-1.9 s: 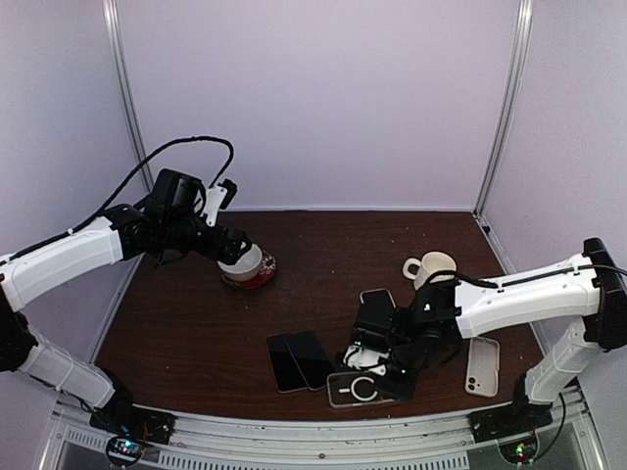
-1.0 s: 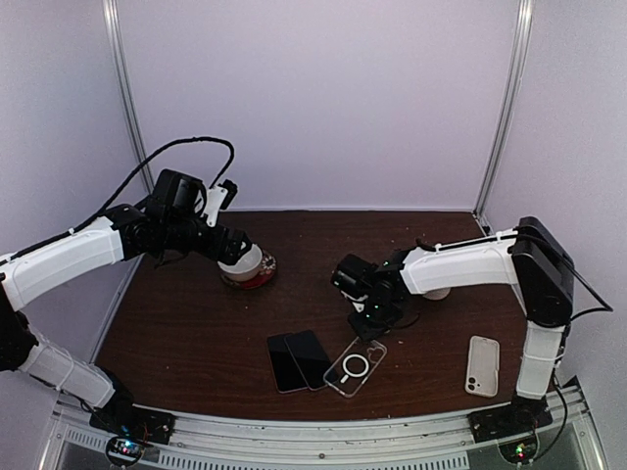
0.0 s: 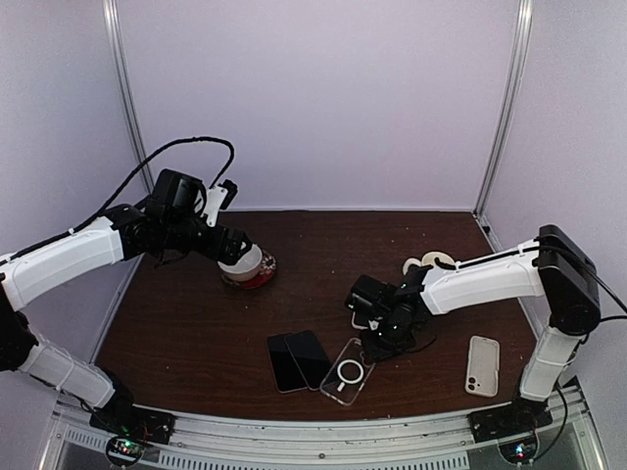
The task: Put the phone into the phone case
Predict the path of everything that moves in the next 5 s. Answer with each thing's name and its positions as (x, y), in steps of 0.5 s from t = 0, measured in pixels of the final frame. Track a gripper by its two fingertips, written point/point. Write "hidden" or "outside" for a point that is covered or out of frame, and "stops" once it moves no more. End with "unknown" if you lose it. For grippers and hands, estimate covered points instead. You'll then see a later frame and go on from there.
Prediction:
clear phone case with white ring: (350, 371) (376, 356) (374, 366) (375, 326) (379, 360) stops
large black phone: (311, 359) (311, 359) (311, 359) (311, 359) (311, 359) (311, 359) (311, 359) (310, 359) (310, 357) (313, 348) (333, 320)
phone in pale pink case: (369, 306) (369, 306) (369, 306) (367, 277) hidden (367, 276) stops
left gripper: (245, 252)/(251, 242) (245, 252)/(251, 242) (244, 252)/(250, 242) (243, 252)/(249, 242) (243, 252)/(248, 242) (233, 254)/(239, 243) (220, 258)/(227, 246) (227, 259)/(232, 249) stops
right gripper: (367, 362)/(370, 358) (382, 337)/(385, 333) (374, 342)/(378, 339) (372, 307)/(376, 304) (367, 325)/(363, 316) (330, 310)/(313, 287) (302, 333)/(284, 305) (300, 374)/(281, 344) (300, 366)/(286, 338) (304, 354)/(287, 328) (328, 333)/(309, 304)

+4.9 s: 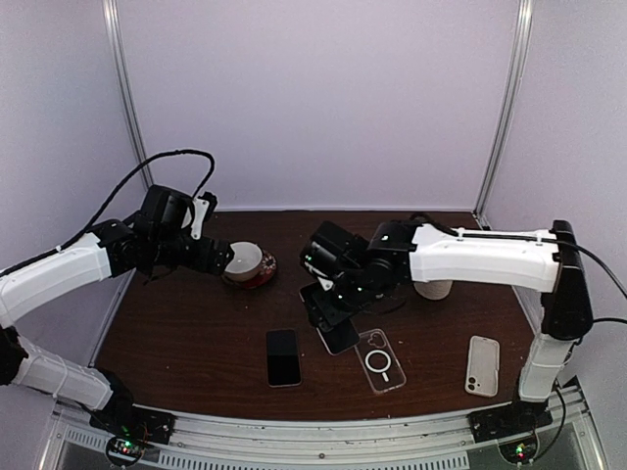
large black phone: (329, 318) (357, 333) (374, 346) (378, 355) (379, 360) (378, 361) (378, 364) stops
right gripper: (324, 331)/(305, 302) (352, 347)/(336, 320) (368, 360)/(353, 334) (371, 366)/(356, 340) (371, 370)/(356, 344) (371, 372)/(354, 344) (370, 376)/(352, 349) (369, 379)/(352, 351) (378, 368)/(364, 341) (407, 378)/(393, 351) (395, 383)/(381, 356)

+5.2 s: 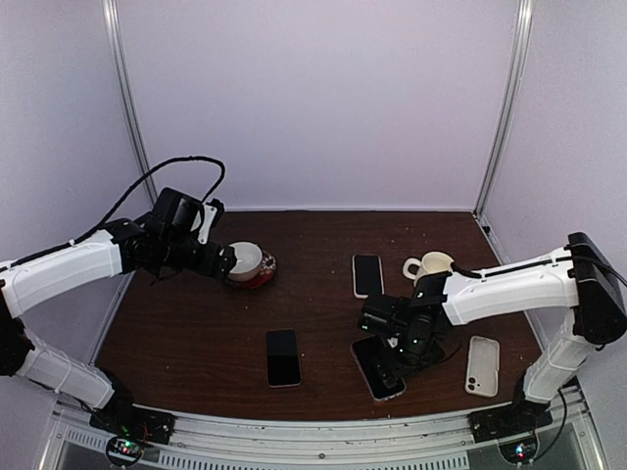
clear phone case with white ring: (378, 369) (378, 369) (378, 369) (366, 343) (338, 285) (326, 268) (319, 264) (318, 286) (318, 303) (318, 304) (315, 298)
large black phone: (378, 368) (378, 368) (378, 368) (366, 342) (340, 285) (328, 269) (319, 264) (318, 288) (318, 305) (318, 304) (315, 299)
left gripper: (230, 268)/(236, 258) (230, 268)/(236, 258) (230, 268)/(236, 258) (250, 267)/(249, 254) (294, 263)/(278, 244) (304, 258)/(290, 244) (305, 253)/(295, 246) (303, 276)/(296, 271) (301, 292)/(295, 286) (300, 292)/(294, 286) (300, 291)/(287, 265)
right gripper: (390, 386)/(375, 358) (364, 381)/(349, 355) (368, 388)/(355, 362) (359, 365)/(346, 344) (336, 316)/(327, 304) (331, 295)/(328, 288) (331, 282)/(336, 279) (332, 288)/(340, 281) (323, 291)/(332, 269) (328, 303)/(337, 282) (332, 313)/(341, 305)

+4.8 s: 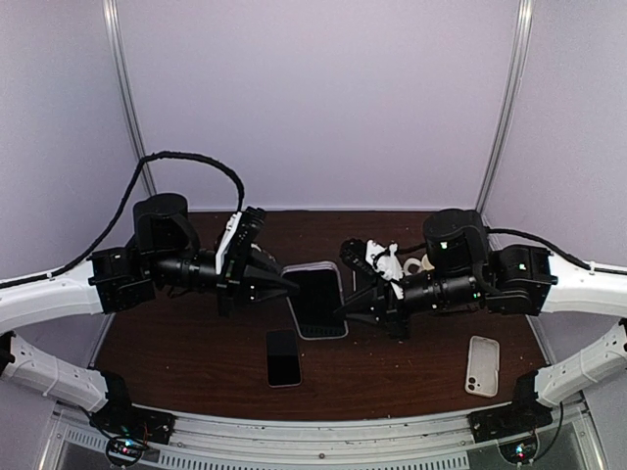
clear phone case with white ring: (316, 300) (316, 293) (318, 284) (320, 277) (321, 277) (320, 276) (312, 259) (304, 241) (286, 245) (278, 249) (271, 235)
large black phone: (316, 301) (316, 294) (318, 285) (320, 278) (321, 278) (320, 277) (312, 259) (304, 242) (286, 245) (278, 249) (271, 235)
left gripper: (300, 288)/(293, 282) (303, 292)/(290, 267) (307, 291)/(297, 277) (312, 291)/(304, 286) (312, 292)/(304, 287) (310, 291)/(302, 285) (295, 283)/(286, 270) (279, 275)/(270, 255) (276, 261)/(269, 255) (271, 262)/(264, 257) (265, 250)/(259, 247)
right gripper: (333, 313)/(342, 305) (334, 298)/(342, 290) (337, 273)/(344, 267) (339, 255)/(347, 245) (336, 278)/(351, 242) (329, 284)/(338, 278) (322, 263)/(330, 258) (314, 243)/(322, 238) (297, 247)/(307, 245) (295, 262)/(304, 245) (286, 267)/(295, 262)

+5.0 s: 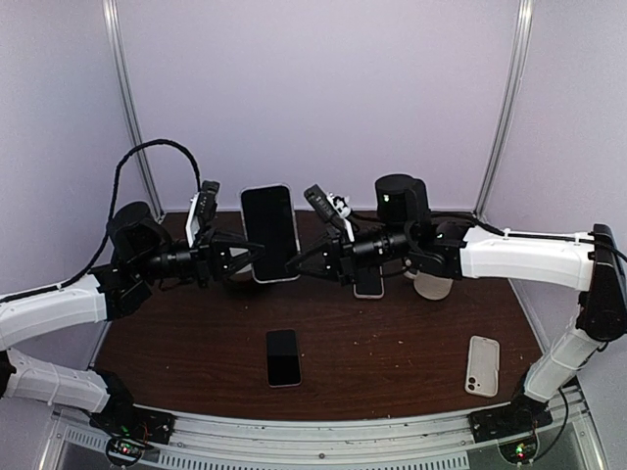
clear phone case with white ring: (270, 234) (271, 235) (271, 235) (293, 241) (320, 264) (328, 274) stops
large black phone: (270, 234) (271, 235) (271, 235) (293, 241) (319, 263) (328, 273) stops
white phone case: (482, 366) (482, 366) (482, 366) (482, 366) (482, 366) (482, 366) (482, 366) (482, 366) (478, 365) (444, 366) (361, 377)
left gripper: (265, 249)/(259, 246) (265, 250)/(259, 247) (265, 251)/(260, 248) (257, 256)/(253, 234) (230, 260)/(242, 240) (229, 260)/(241, 243) (229, 260)/(240, 243) (230, 261)/(242, 244) (232, 263)/(243, 247) (231, 263)/(242, 246) (228, 261)/(239, 244)
right gripper: (285, 267)/(295, 263) (287, 256)/(296, 251) (289, 241)/(297, 236) (306, 242)/(313, 238) (329, 259)/(333, 254) (339, 268)/(344, 260) (368, 286)/(369, 269) (429, 324)/(434, 307) (451, 352)/(483, 347) (426, 359)/(449, 354) (344, 384)/(356, 382)

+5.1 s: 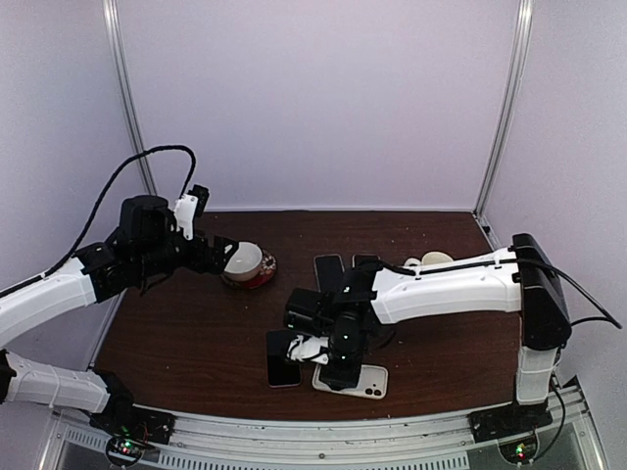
small black phone: (283, 357) (283, 357) (283, 357) (283, 357) (283, 357) (283, 357) (283, 357) (283, 357) (285, 357) (299, 357) (299, 357)
white phone case: (350, 379) (350, 380) (348, 368) (344, 361) (345, 362) (355, 367) (372, 366) stops
right gripper: (333, 388)/(343, 386) (373, 402)/(382, 401) (375, 377)/(383, 378) (371, 344)/(372, 336) (363, 353)/(355, 327) (367, 352)/(359, 331) (350, 339)/(338, 315) (295, 358)/(275, 334) (271, 385)/(247, 367) (297, 384)/(274, 364) (278, 365)/(257, 342)

